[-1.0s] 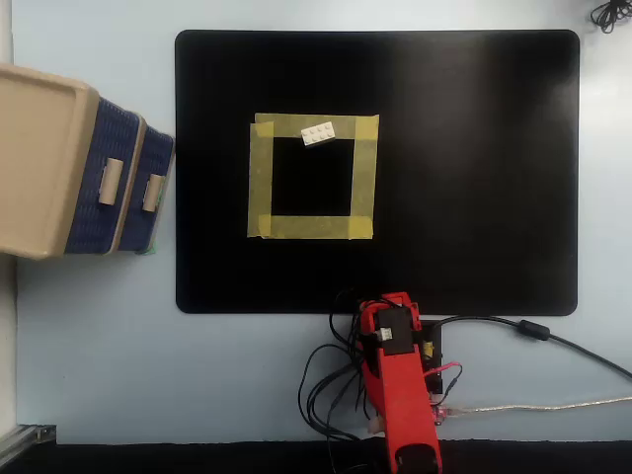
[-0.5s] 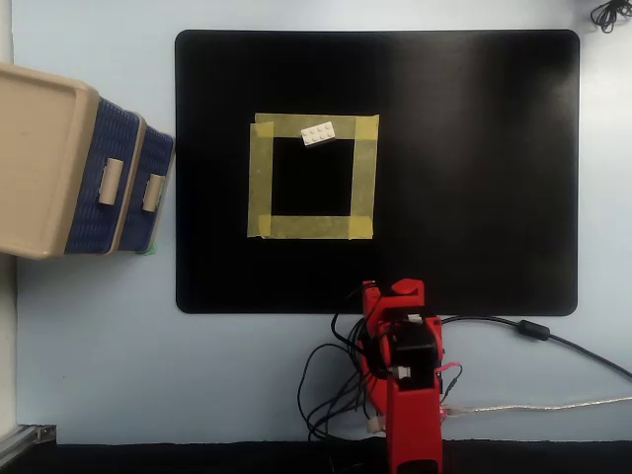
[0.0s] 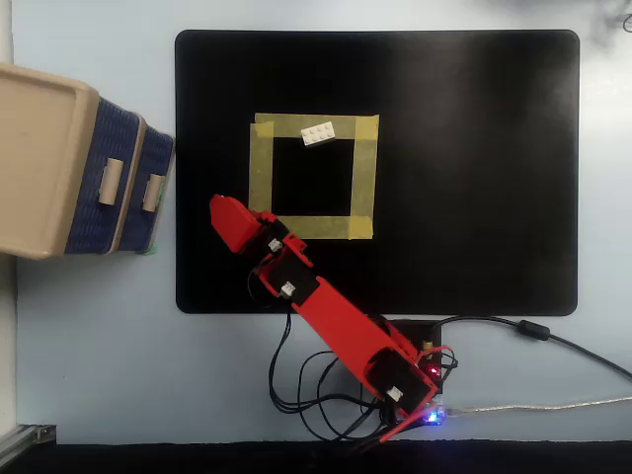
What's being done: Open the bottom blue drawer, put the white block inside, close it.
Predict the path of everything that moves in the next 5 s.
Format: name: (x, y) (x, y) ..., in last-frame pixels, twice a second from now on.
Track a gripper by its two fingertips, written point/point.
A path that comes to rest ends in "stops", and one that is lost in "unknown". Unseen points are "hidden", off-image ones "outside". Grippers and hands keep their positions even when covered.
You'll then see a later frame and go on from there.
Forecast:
white block: (318, 134) (318, 134) (318, 134) (318, 134) (318, 134) (318, 134) hidden hidden hidden (199, 169) (199, 169)
blue drawer with beige handle: (113, 184) (113, 184) (122, 185) (152, 190) (178, 195) (178, 195) (178, 195) (178, 195) (178, 195) (178, 195) (163, 192)
red robot gripper: (214, 197)/(221, 200) (166, 201)/(188, 197) (151, 202)/(170, 199) (191, 204)/(203, 204) (258, 176)/(273, 178) (304, 132)/(325, 136) (308, 135)/(326, 134) (301, 141)/(316, 137) (246, 160)/(264, 157) (191, 178)/(213, 178) (169, 192)/(185, 196)

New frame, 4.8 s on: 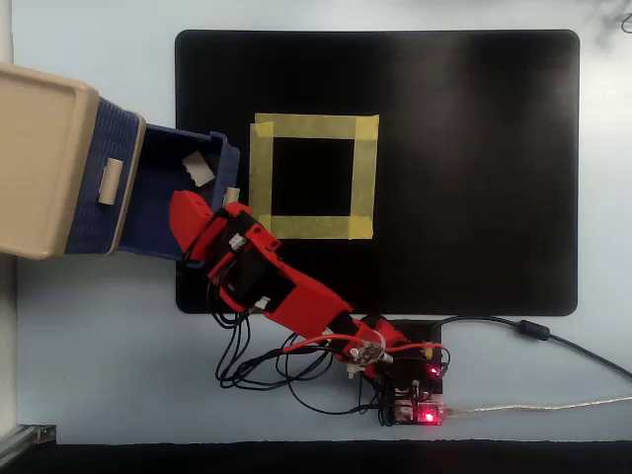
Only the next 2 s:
blue drawer with beige handle: (178, 195) (142, 189) (113, 184) stops
red robot gripper: (178, 195)/(195, 199) (157, 188)/(171, 192) (160, 192)/(171, 195) (261, 236)/(265, 240) (361, 281)/(358, 286)

